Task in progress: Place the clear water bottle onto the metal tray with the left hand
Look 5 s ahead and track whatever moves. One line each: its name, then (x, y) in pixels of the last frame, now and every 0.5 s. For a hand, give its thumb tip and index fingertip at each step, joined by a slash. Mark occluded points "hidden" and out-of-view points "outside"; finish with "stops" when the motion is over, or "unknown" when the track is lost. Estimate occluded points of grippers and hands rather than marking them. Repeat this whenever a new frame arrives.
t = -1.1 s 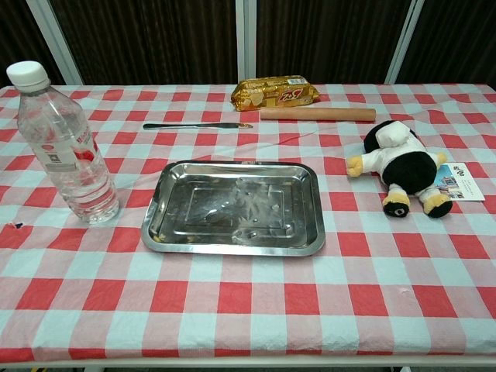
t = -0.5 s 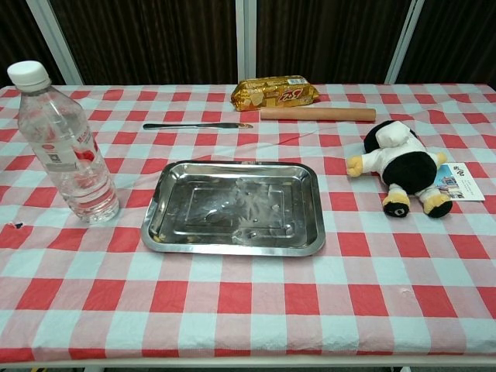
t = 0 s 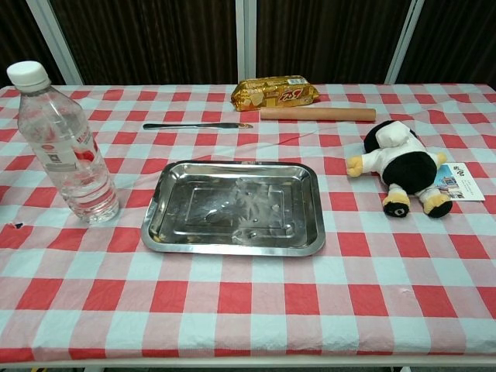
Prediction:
clear water bottle: (66, 146) (66, 146) (71, 146) (64, 148) (62, 84) (67, 13) (73, 26) (78, 46) (66, 25) (77, 32) (128, 69)
left robot hand: outside (45, 157)/(28, 85) (82, 158)/(73, 93) (96, 153)/(84, 106) (93, 74)/(74, 55) (97, 0)/(78, 0) (105, 19)/(86, 2) (111, 35)/(93, 4) (98, 11)/(81, 0) (108, 14)/(92, 0) (164, 57)/(147, 20)

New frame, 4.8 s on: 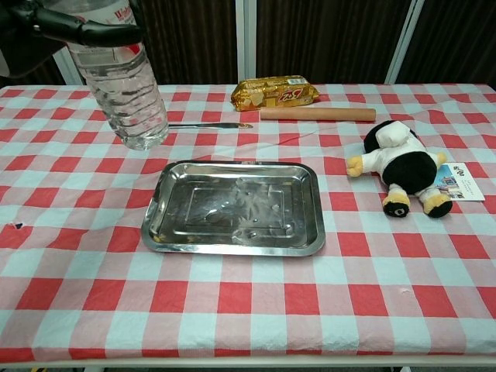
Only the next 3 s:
clear water bottle: (107, 53) (160, 92) (194, 131) (204, 146) stops
left robot hand: (142, 34)/(126, 0) (197, 92)/(179, 51) (231, 141)/(214, 94) (234, 155)/(227, 86) (226, 98)/(220, 14) outside outside

